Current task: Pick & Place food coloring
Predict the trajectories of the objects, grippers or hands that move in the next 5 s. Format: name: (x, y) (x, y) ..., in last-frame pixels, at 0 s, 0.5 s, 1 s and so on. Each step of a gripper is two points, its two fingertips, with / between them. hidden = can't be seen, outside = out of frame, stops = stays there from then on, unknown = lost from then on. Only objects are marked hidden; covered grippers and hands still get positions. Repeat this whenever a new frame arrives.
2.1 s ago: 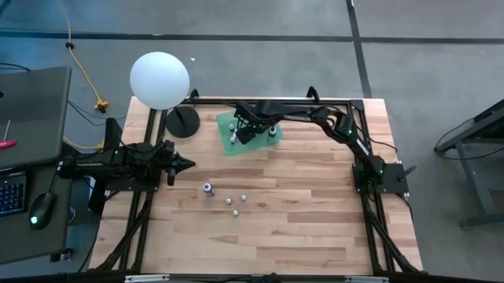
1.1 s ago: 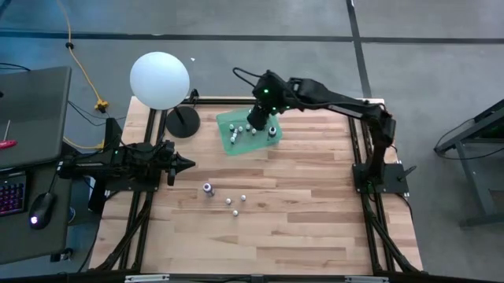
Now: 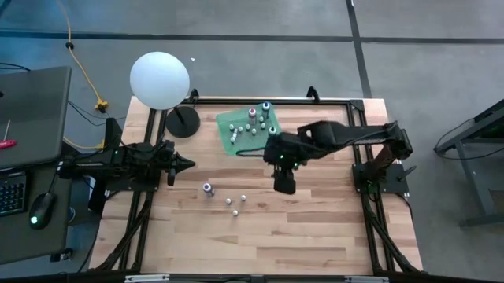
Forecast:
right gripper: (272, 165)/(272, 176) (267, 180)/(267, 191) (257, 188)/(257, 198) (246, 193)/(246, 203) (243, 194)/(245, 204) stops

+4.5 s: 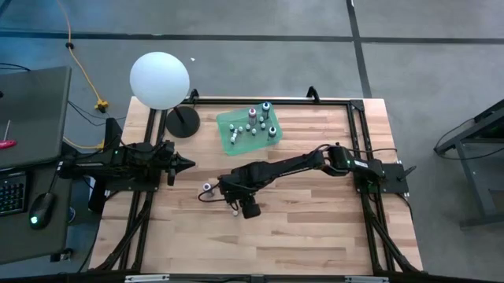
right gripper: (241, 193)/(244, 203) (241, 194)/(244, 203) (242, 194)/(245, 203) (242, 194)/(245, 202) (242, 195)/(244, 202) (243, 196)/(244, 201) (240, 181)/(241, 186) (231, 144)/(230, 148) (220, 104)/(219, 108) (226, 100)/(224, 104) (240, 123)/(238, 127)

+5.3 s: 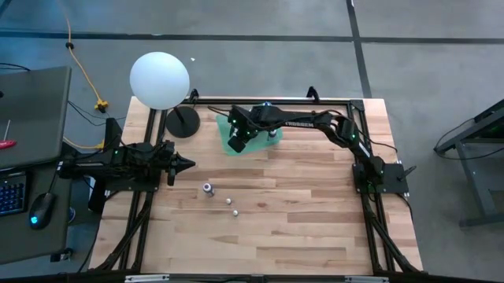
right gripper: (247, 135)/(244, 139) (247, 136)/(245, 140) (249, 139)/(247, 143) (249, 139)/(247, 143) (250, 138)/(246, 144) (245, 129)/(240, 137) (236, 142)/(232, 152) (228, 163)/(226, 173) (230, 188)/(232, 198) (232, 206)/(236, 215) (233, 208)/(237, 218)

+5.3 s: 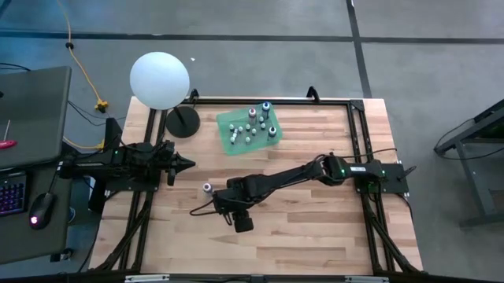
right gripper: (233, 208)/(236, 218) (234, 209)/(237, 218) (235, 211)/(236, 217) (235, 211)/(236, 216) (235, 211)/(236, 216) (237, 211)/(238, 215) (243, 210)/(243, 213) (247, 207)/(245, 210) (256, 218)/(253, 222) (268, 226)/(262, 233) (272, 226)/(265, 232)

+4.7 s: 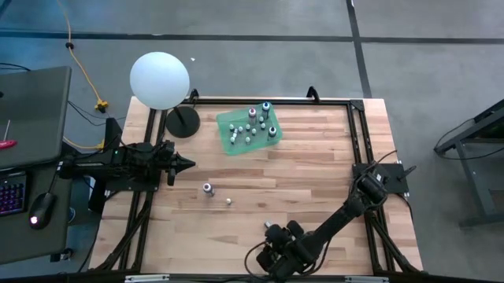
right gripper: (272, 226)/(265, 233) (272, 226)/(266, 232) (272, 227)/(266, 232) (272, 228)/(266, 231) (269, 225)/(264, 229) (270, 220)/(266, 224) (268, 219)/(264, 223) (263, 215)/(260, 219) (258, 209)/(254, 213) stops

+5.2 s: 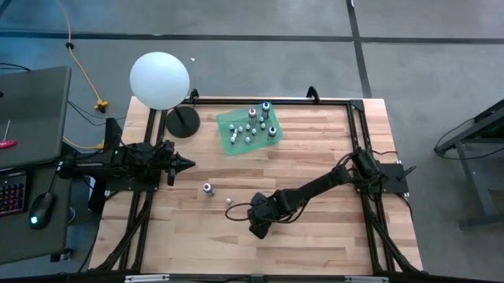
small food coloring bottle: hidden hidden hidden hidden (247, 172) (244, 150) stops
right gripper: (257, 211)/(254, 215) (259, 213)/(255, 217) (259, 214)/(255, 218) (256, 201)/(252, 204) (250, 175)/(246, 176) (246, 150)/(242, 150) (243, 155)/(239, 154) stops

